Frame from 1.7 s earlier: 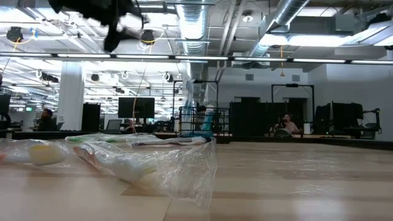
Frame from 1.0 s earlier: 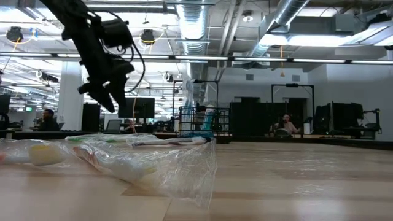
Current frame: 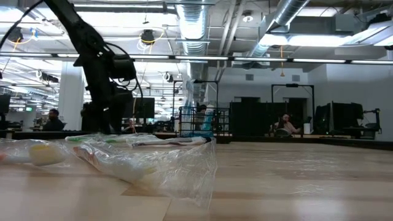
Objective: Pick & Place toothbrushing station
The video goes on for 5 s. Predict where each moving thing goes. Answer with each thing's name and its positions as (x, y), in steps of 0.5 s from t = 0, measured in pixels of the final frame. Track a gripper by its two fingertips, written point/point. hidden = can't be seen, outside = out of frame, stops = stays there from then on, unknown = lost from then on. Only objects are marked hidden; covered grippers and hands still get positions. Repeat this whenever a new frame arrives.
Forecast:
wrapped light green toothbrush: (100, 138) (100, 138) (124, 103) (153, 60) (176, 47) (188, 64) (187, 72) (191, 85) (185, 95) (182, 97) (186, 101)
robot's left gripper: (109, 136)/(118, 134) (108, 138)/(115, 137) (126, 128)/(126, 128) (159, 47)/(159, 47) (176, 32)/(176, 32) (189, 52)/(189, 52) (189, 63)/(189, 63) (193, 74)/(193, 74) (180, 90)/(180, 90) (180, 90)/(180, 90) (186, 91)/(186, 91)

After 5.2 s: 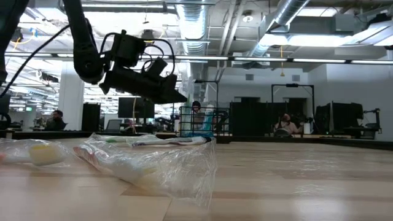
wrapped green and white toothbrush: (130, 139) (130, 139) (130, 139) (130, 139) (130, 139) (130, 139) (135, 131) (153, 93) (171, 55) (180, 57) (184, 69)
robot's left gripper: (186, 101)/(186, 101) (190, 101)/(192, 101) (186, 89)/(193, 85) (161, 83)/(168, 76) (136, 121)/(147, 114) (137, 140)/(148, 135) (143, 145)/(153, 140) (166, 122)/(166, 122) (176, 45)/(176, 45) (178, 41)/(178, 41) (186, 54)/(186, 54)

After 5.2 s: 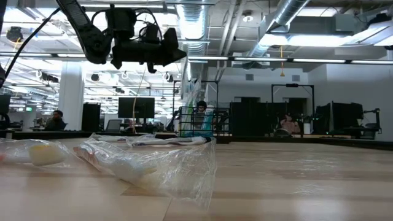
wrapped green and white toothbrush: (185, 71) (191, 89) (193, 96) (192, 100) (192, 104) stops
robot's left gripper: (186, 54)/(186, 54) (194, 70)/(194, 70) (198, 91)/(198, 91) (199, 90)/(201, 88) (190, 53)/(196, 44) (171, 30)/(174, 19) (127, 95)/(135, 91) (140, 114)/(146, 111) (135, 133)/(142, 131) (133, 132)/(141, 129) (119, 124)/(127, 120)

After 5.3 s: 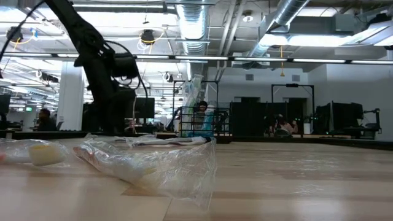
wrapped white toothbrush: (121, 140) (124, 138) (140, 96) (159, 22) (163, 1) hidden hidden hidden (198, 1) (224, 7) (228, 29)
robot's left gripper: (114, 137)/(122, 134) (113, 143)/(115, 142) (148, 107)/(148, 107) (151, 9)/(151, 8) outside outside outside outside outside (189, 19)/(191, 10) (186, 18)/(187, 10)
robot's right gripper: outside outside outside outside outside outside outside outside outside outside (216, 40)/(216, 40)

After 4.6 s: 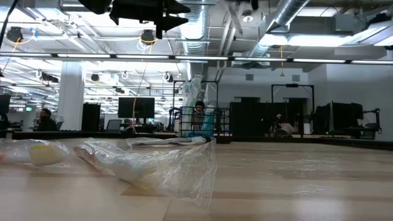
wrapped white toothbrush: (231, 9) (227, 34) (223, 59) (218, 80) (215, 82) (217, 84) (216, 83) (217, 82) (218, 90) (223, 93) (221, 99)
robot's right gripper: (223, 0)/(223, 0) (220, 46)/(220, 46) (224, 60)/(224, 60) (218, 70)/(218, 70) (212, 73)/(212, 73) (213, 73)/(213, 73) (214, 71)/(214, 71) (212, 70)/(212, 70) (217, 78)/(217, 78) (223, 88)/(223, 88) (226, 80)/(226, 80)

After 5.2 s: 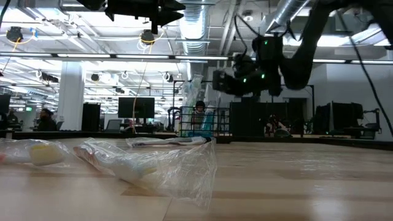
wrapped white toothbrush: (219, 103) (213, 106) stops
wrapped dark purple and white toothbrush: (168, 142) (168, 142) (168, 142) (168, 142) (168, 142) (168, 142) (168, 142) (167, 142) (167, 142) (180, 127) hidden
robot's left gripper: (184, 15)/(185, 8) (183, 22)/(185, 15) (183, 22)/(185, 15) (183, 21)/(185, 15) (183, 21)/(185, 15) (183, 31)/(185, 24) (176, 58)/(180, 49) (145, 104)/(152, 99) (151, 133)/(158, 131) (161, 144)/(162, 143) (192, 17)/(192, 16)
robot's right gripper: (220, 89)/(220, 89) (214, 94)/(214, 94) (215, 94)/(215, 94) (213, 94)/(216, 95) (211, 83)/(219, 84) (234, 29)/(242, 33) outside outside outside outside outside

